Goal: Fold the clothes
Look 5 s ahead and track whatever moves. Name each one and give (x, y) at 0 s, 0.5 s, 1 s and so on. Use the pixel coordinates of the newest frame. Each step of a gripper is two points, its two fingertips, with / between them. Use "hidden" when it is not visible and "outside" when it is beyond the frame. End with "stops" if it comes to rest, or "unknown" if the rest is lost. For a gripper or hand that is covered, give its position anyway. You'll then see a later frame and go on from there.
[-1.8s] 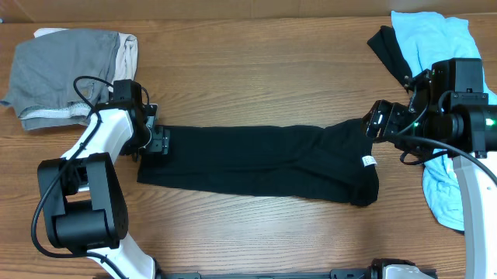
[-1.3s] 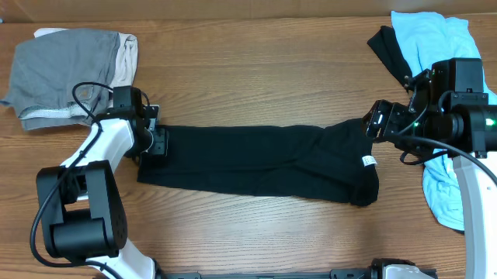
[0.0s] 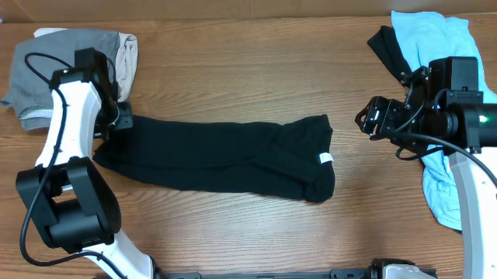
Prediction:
black shirt with white tag: (222, 157) (240, 157) (252, 157) stops
robot's left gripper: (118, 134)/(119, 134) (167, 127)/(167, 127) (203, 126)/(203, 126) (214, 127)/(215, 127) (203, 128)/(237, 135) (204, 141)/(205, 141) (201, 156)/(201, 156) (233, 154)/(233, 154) (262, 157)/(262, 157) (216, 123)/(216, 123) (220, 148)/(220, 148)
robot's right gripper: (358, 127)/(392, 137) (354, 127)/(387, 138) (353, 126)/(387, 137) (353, 126)/(387, 137) (351, 130)/(387, 142) (344, 145)/(379, 157) stops

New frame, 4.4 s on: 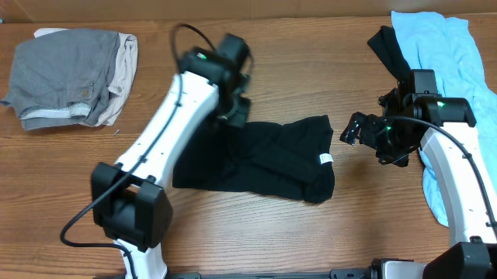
black shirt with white tag: (254, 157) (254, 157) (254, 157) (254, 157) (254, 157) (254, 157) (254, 157) (255, 158) (292, 160) (309, 148) (287, 151)
robot's left gripper: (231, 126)/(232, 126) (215, 143)/(215, 143) (241, 144)/(241, 144) (245, 144)/(245, 144) (238, 74)/(269, 82) (203, 68)/(238, 75) (201, 69)/(237, 77) (200, 72)/(235, 79) (175, 64)/(213, 70) (142, 63)/(182, 64) (136, 63)/(177, 64)
robot's right gripper: (343, 145)/(379, 157) (343, 145)/(379, 157) (343, 146)/(380, 158) (343, 145)/(379, 157) (336, 147)/(371, 158) (307, 157)/(340, 159) (310, 162)/(338, 164) (316, 166)/(316, 166) (360, 165)/(360, 165) (343, 130)/(343, 130) (262, 146)/(280, 143)

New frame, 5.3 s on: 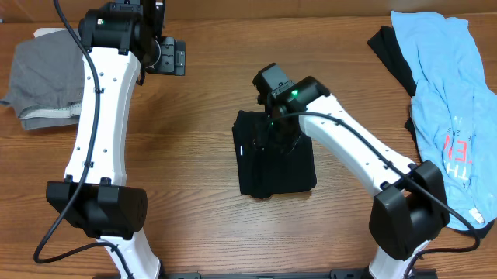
black shirt with white tag: (275, 153) (275, 153) (275, 153) (274, 153) (272, 152) (265, 150) (230, 103) (190, 48) (107, 32) (66, 35) (61, 43)
robot's left gripper: (137, 63)/(177, 64) (175, 105)/(211, 106) (214, 140)/(247, 144) (229, 152)/(261, 157) (244, 150)/(245, 150) (237, 144)/(237, 145) (233, 102)/(234, 102) (172, 41)/(172, 41) (81, 22)/(81, 22) (39, 22)/(39, 22) (62, 82)/(70, 63)
robot's right gripper: (261, 148)/(280, 146) (312, 111)/(348, 117) (324, 107)/(361, 115) stops

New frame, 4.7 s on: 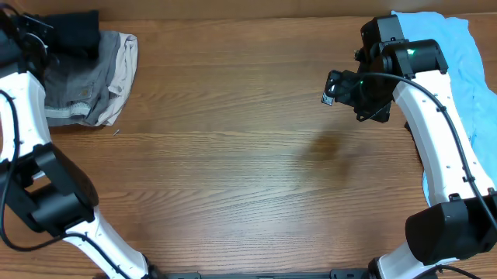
black shirt with white tag: (63, 35) (59, 49) (57, 60) stops
robot's left gripper: (48, 30)/(48, 29) (53, 105)/(67, 75) (25, 105)/(50, 77) (45, 72)/(84, 53) (115, 60)/(158, 54) (123, 59)/(166, 56) stops
robot's right gripper: (327, 106)/(364, 115) (326, 103)/(364, 112) (323, 104)/(360, 113) (338, 93)/(383, 101) (375, 101)/(429, 109) (382, 106)/(437, 113) (381, 103)/(436, 111) (424, 94)/(482, 104) (379, 129)/(424, 129) (364, 150)/(405, 148) (358, 157)/(397, 155)

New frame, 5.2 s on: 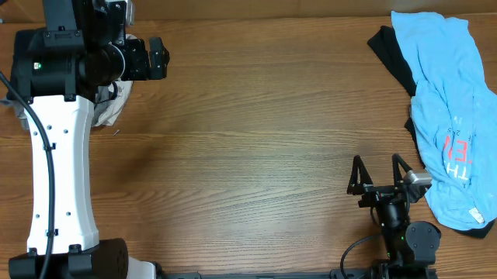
robot's left gripper: (123, 59)/(166, 56) (123, 59)/(166, 56) (123, 59)/(166, 56) (109, 57)/(158, 55) (74, 59)/(137, 67) (117, 138)/(167, 146) (125, 151)/(173, 158) (132, 155)/(176, 161) (138, 161)/(179, 167) stops

